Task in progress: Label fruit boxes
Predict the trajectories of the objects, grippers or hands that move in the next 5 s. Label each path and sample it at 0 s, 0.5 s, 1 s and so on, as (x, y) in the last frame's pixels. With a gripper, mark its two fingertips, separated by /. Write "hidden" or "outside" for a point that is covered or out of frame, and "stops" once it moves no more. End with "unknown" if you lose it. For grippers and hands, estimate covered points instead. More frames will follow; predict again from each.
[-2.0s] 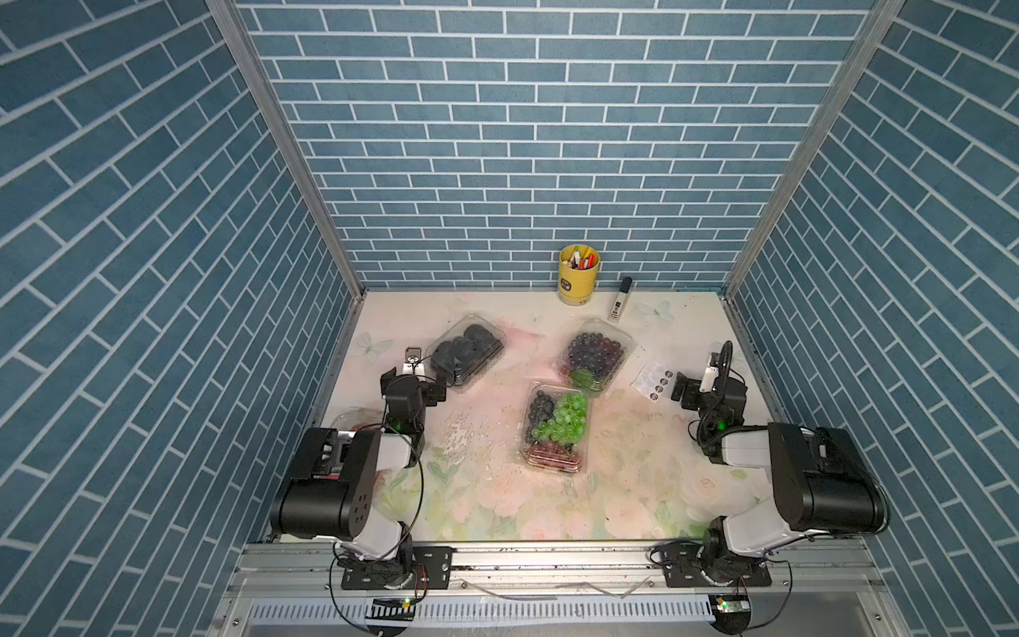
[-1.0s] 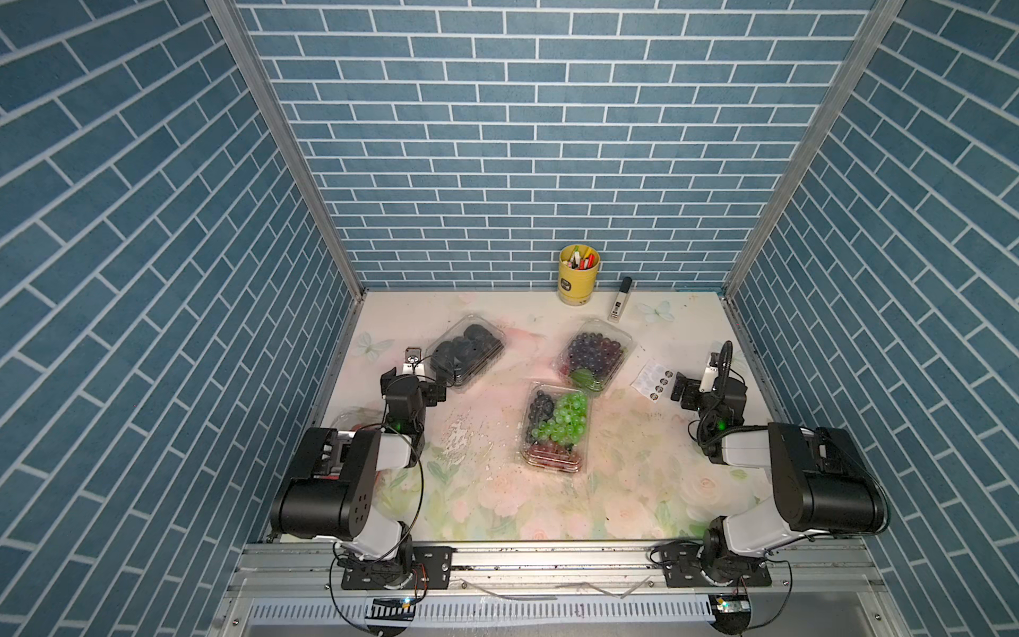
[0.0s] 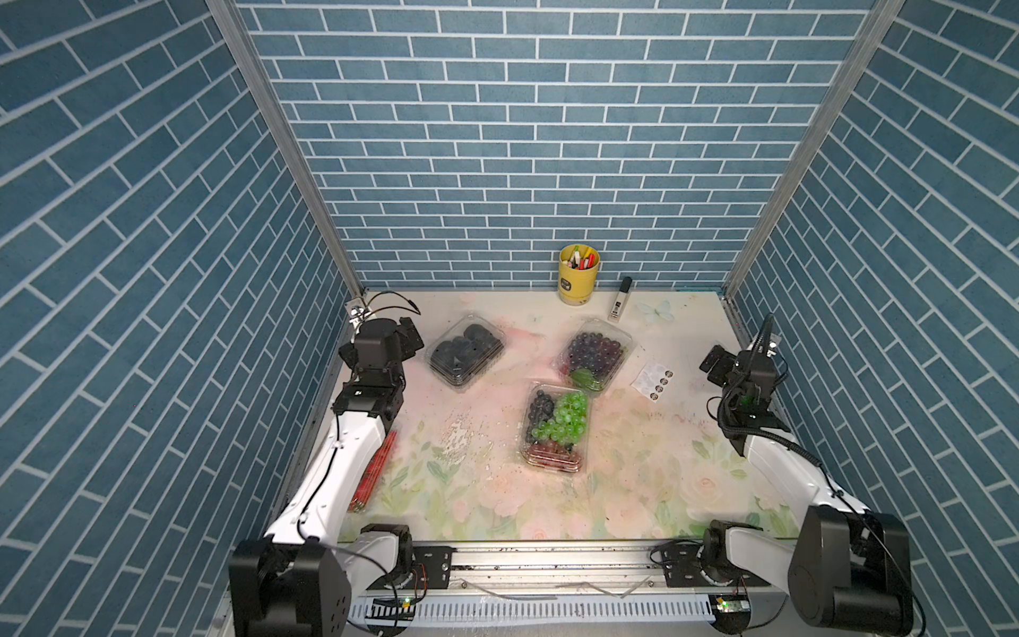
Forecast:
white sticker sheet: (654, 381) (654, 381) (654, 381) (654, 381) (655, 380) (657, 376) (651, 368) (614, 371) (597, 373) (594, 373) (579, 361)
robot's left gripper: (359, 340)/(403, 321) (408, 380)/(446, 362) (440, 382)/(480, 374) (444, 381)/(483, 373) (444, 383)/(482, 375) (446, 383)/(485, 375) (491, 376)/(521, 368) (551, 350)/(575, 351) (575, 355)/(595, 357) (591, 352)/(591, 352) (576, 340)/(576, 340)
robot's right gripper: (718, 348)/(758, 368) (693, 360)/(725, 380) (653, 366)/(675, 379) (639, 372)/(665, 384) (641, 377)/(662, 387) (652, 393)/(655, 394) (644, 372)/(648, 373) (602, 380)/(607, 378) (589, 379)/(594, 376) (581, 381)/(593, 375) (587, 376)/(616, 364)

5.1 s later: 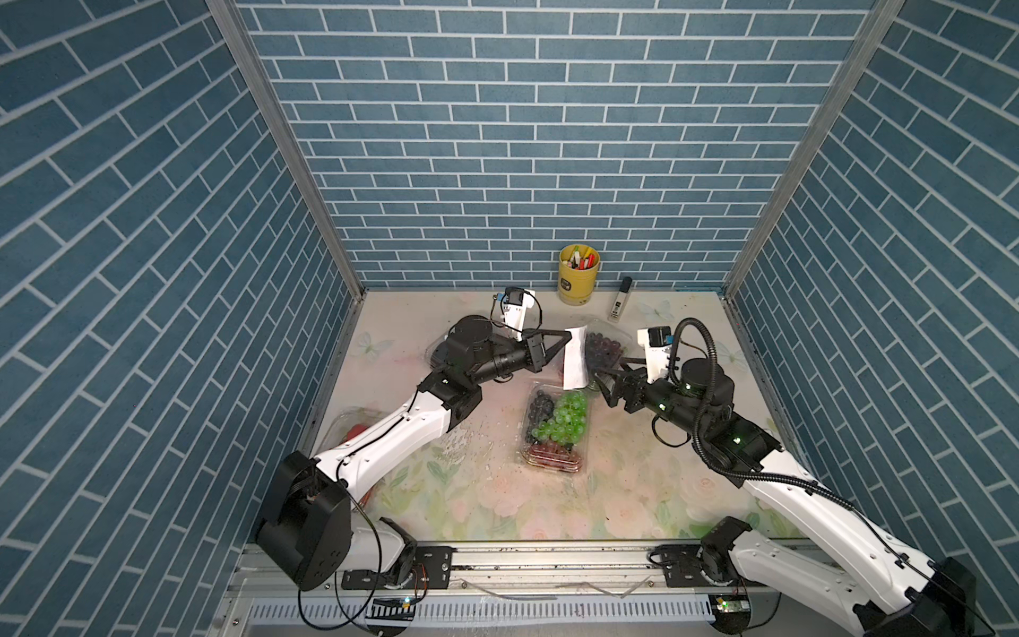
robot's right gripper: (592, 369)/(619, 361) (596, 336)/(602, 336) (594, 324)/(590, 325) stops

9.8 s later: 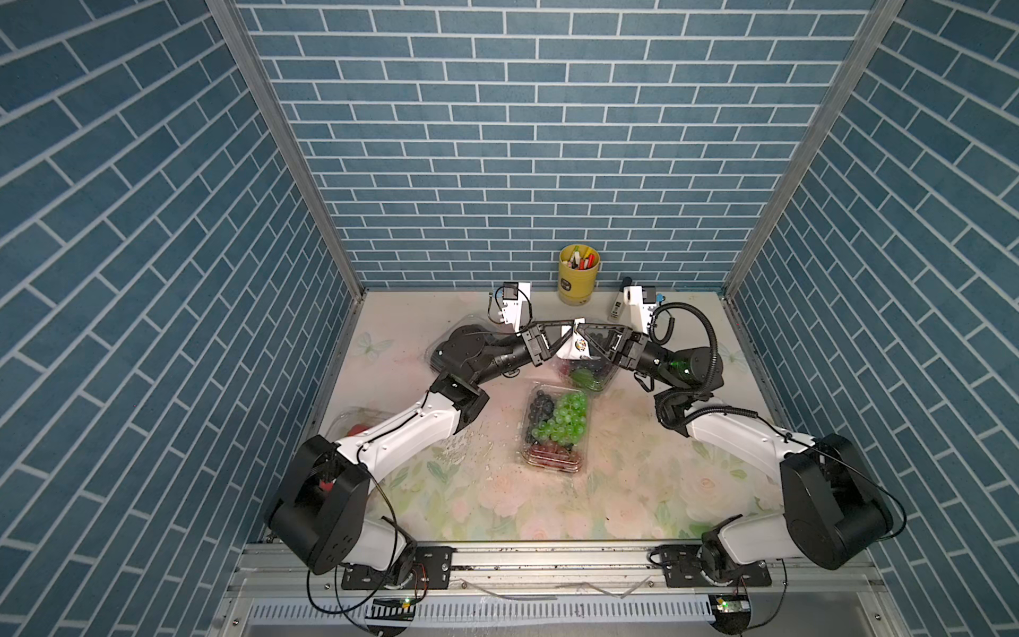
robot's left gripper: (577, 323)/(578, 323) (574, 321)/(575, 321) (574, 321)/(575, 321) (575, 322)/(575, 322) (539, 321)/(548, 324) (564, 340)/(571, 343) (571, 339)/(577, 342) (558, 334)/(570, 339) (557, 339)/(570, 343) (568, 334)/(568, 334) (560, 335)/(560, 335)

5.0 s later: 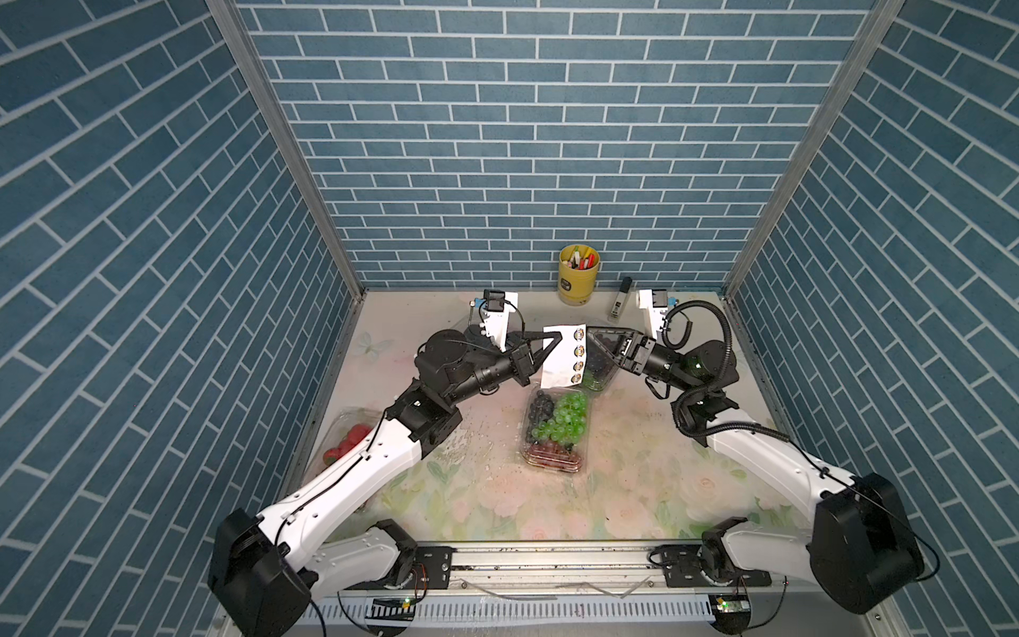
robot's right gripper: (588, 331)/(586, 330) (580, 338)/(585, 335) (570, 346)/(577, 344) (570, 343)/(578, 341) (565, 343)/(573, 341) (566, 342)/(575, 341) (568, 343)/(573, 342) (566, 343)/(566, 343) (571, 341)/(572, 341) (567, 340)/(573, 338) (564, 343)/(565, 342)

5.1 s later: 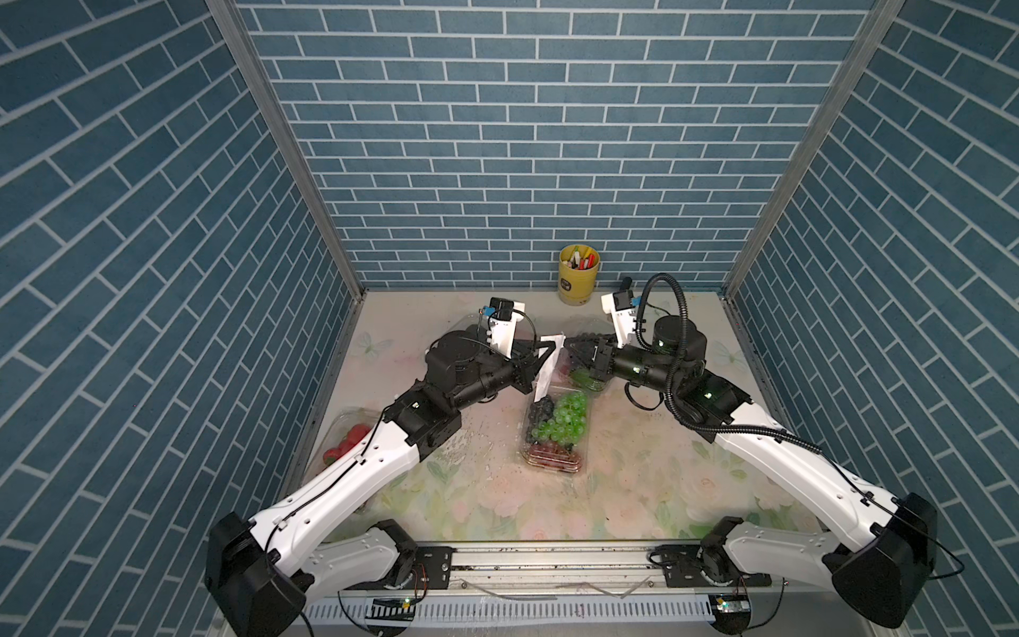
white sticker sheet: (548, 366) (538, 366) (528, 366) (517, 375) (513, 377) (511, 377) (511, 377) (511, 379) (511, 379) (511, 379) (522, 381)
round fruit label sticker: (564, 342) (580, 340) (597, 337) hidden hidden hidden hidden hidden hidden hidden (591, 344)
robot's left gripper: (554, 345)/(555, 345) (549, 344)/(550, 344) (532, 340)/(533, 340) (521, 354)/(522, 354) (516, 357)/(517, 357) (516, 358)/(516, 358) (516, 358)/(516, 358) (516, 358)/(517, 359) (516, 358)/(517, 359) (516, 358)/(517, 359) (525, 362)/(526, 362)
robot's right gripper: (565, 342)/(565, 342) (570, 342)/(570, 342) (596, 343)/(596, 343) (605, 330)/(605, 330) (598, 330)/(598, 330) (597, 341)/(597, 340) (593, 347)/(593, 347) (585, 347)/(591, 346) (575, 349)/(581, 349) (587, 343)/(591, 343) (607, 342)/(611, 342)

